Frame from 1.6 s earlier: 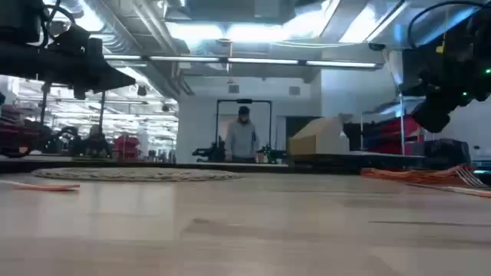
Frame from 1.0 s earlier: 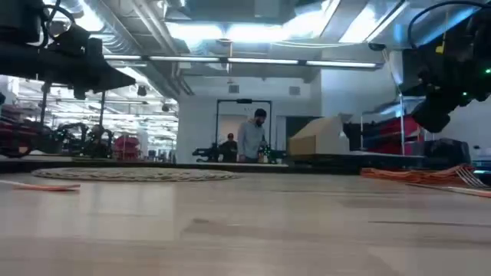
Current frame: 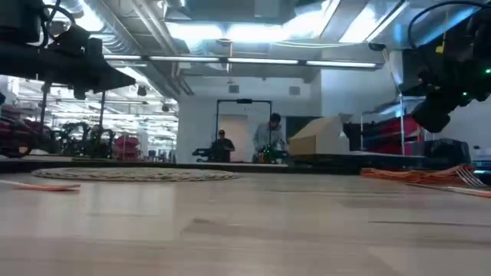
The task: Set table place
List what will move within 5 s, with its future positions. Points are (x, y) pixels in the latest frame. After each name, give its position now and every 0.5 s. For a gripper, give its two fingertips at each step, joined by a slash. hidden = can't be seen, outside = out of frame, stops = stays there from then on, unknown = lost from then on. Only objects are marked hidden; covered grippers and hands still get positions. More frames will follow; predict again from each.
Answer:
left gripper: (136, 81)/(134, 80) (136, 81)/(134, 80) (136, 81)/(134, 80) (136, 81)/(134, 80) (136, 81)/(134, 80) (136, 81)/(134, 80) (139, 69)/(138, 67) (154, 76)/(152, 74) (174, 101)/(172, 100) (178, 129)/(175, 128) (175, 145)/(173, 143)

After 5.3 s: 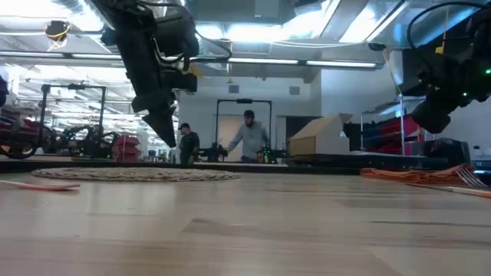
round woven placemat: (137, 174) (137, 174) (145, 175) (170, 176) (192, 178) (196, 179) (199, 180) (204, 180) (209, 181) (221, 181) (248, 182)
left gripper: (175, 148)/(173, 146) (174, 156)/(172, 154) (181, 173)/(178, 172) (206, 174)/(203, 174) (228, 174)/(224, 173) (233, 167)/(229, 166) (237, 160)/(233, 159) (218, 166)/(214, 166) (199, 172)/(196, 172) (207, 176)/(204, 174) (238, 176)/(234, 176)
right gripper: (402, 92)/(404, 94) (402, 92)/(404, 94) (401, 92)/(404, 94) (390, 91)/(392, 93) (374, 78)/(376, 81) (373, 71)/(375, 73) (372, 63)/(374, 65) (384, 87)/(386, 89) (395, 112)/(399, 113) (409, 124)/(413, 125) (414, 125)/(417, 126)

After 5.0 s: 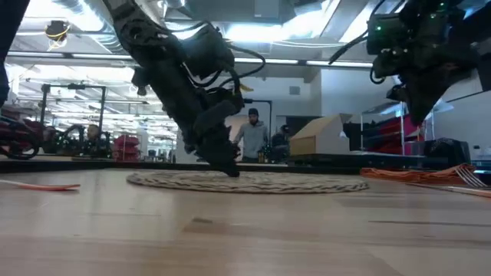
round woven placemat: (248, 182) (235, 186) (189, 188) (189, 188) (189, 188) (189, 188) (189, 188) (196, 187) (203, 187) stops
spoon with orange handle: (32, 186) (32, 186) hidden hidden hidden hidden hidden hidden (189, 116) (201, 125) (233, 136)
left gripper: (238, 176)/(234, 176) (222, 179)/(219, 178) (102, 150)/(97, 150) outside outside outside outside outside (180, 123)/(175, 122) (196, 132)/(191, 133) (231, 145)/(227, 146)
right gripper: (414, 125)/(417, 126) (400, 123)/(404, 124) (394, 121)/(397, 122) (393, 122)/(397, 122) (393, 122)/(397, 123) (393, 122)/(397, 123) (393, 122)/(397, 123) (391, 122)/(395, 123) (390, 122)/(393, 123) (386, 121)/(390, 122) (383, 121)/(386, 122)

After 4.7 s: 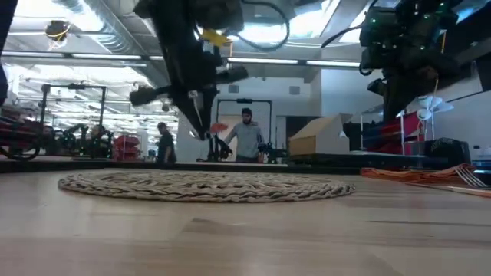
round woven placemat: (206, 186) (206, 186) (206, 186) (206, 186) (206, 186) (207, 186) (206, 186) (203, 186) (199, 187) (188, 186) (183, 186)
spoon with orange handle: (208, 131) (251, 139) (287, 147) (298, 156) (298, 171) (299, 173) (300, 174) (299, 176) (298, 176) (289, 176) (283, 174)
left gripper: (206, 139)/(202, 140) (248, 149)/(244, 151) (284, 158)/(280, 160) (295, 165)/(291, 167) (294, 176)/(290, 178) (294, 176)/(291, 179) (296, 176)/(291, 179) (300, 173)/(290, 179) (299, 173)/(289, 178) (285, 175)/(272, 178) (286, 159)/(275, 163)

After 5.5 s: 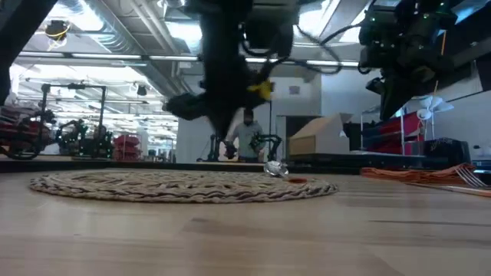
round woven placemat: (183, 186) (183, 186) (209, 187) (259, 189) (286, 190) (297, 191) stops
spoon with orange handle: (283, 174) (283, 174) (304, 175) (342, 176) (363, 177) (373, 177) stops
left gripper: (225, 140)/(220, 140) (161, 159)/(156, 159) (172, 176)/(167, 176) (208, 177)/(203, 177) (226, 175)/(223, 175) (249, 144)/(246, 145) (271, 96)/(269, 99) (271, 80)/(269, 84) (263, 72)/(262, 76) (245, 76)/(242, 80) (244, 78)/(241, 82)
right gripper: (381, 120)/(384, 121) (381, 120)/(384, 121) (381, 120)/(384, 121) (381, 120)/(384, 121) (379, 119)/(383, 120) (371, 101)/(374, 103) (370, 78)/(373, 80) (388, 79)/(391, 81) (412, 91)/(415, 94) (443, 120)/(447, 123) (442, 133)/(447, 135)

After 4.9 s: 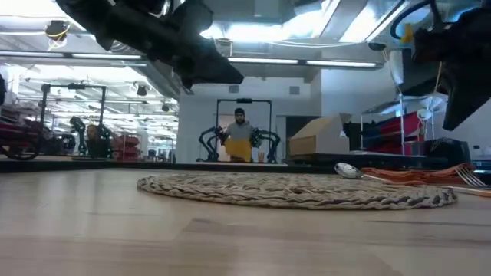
round woven placemat: (297, 191) (297, 191) (297, 191) (297, 191) (289, 191) (269, 191) (249, 190) (241, 190) stops
spoon with orange handle: (373, 177) (373, 177) (373, 177) (373, 177) (368, 177) (356, 177) (344, 176) (339, 176) stops
knife with orange handle: (463, 190) (463, 190) (463, 190) (463, 190) (461, 190) (456, 189) (450, 189) (448, 189) (445, 186) (437, 181) (437, 181)
left gripper: (244, 77)/(242, 81) (242, 80)/(239, 84) (239, 84)/(237, 87) (238, 85)/(236, 88) (237, 88)/(234, 91) (236, 88)/(234, 91) (235, 89)/(233, 92) (234, 90)/(232, 94) (233, 92)/(231, 95) stops
right gripper: (443, 128)/(449, 130) (436, 153)/(442, 155) (473, 172)/(480, 174) (460, 181)/(467, 182) (456, 190)/(463, 192) (456, 185)/(464, 186) (456, 179)/(464, 181) (474, 174)/(478, 176) (489, 173)/(489, 176) (489, 181)/(489, 183) (489, 180)/(489, 182)

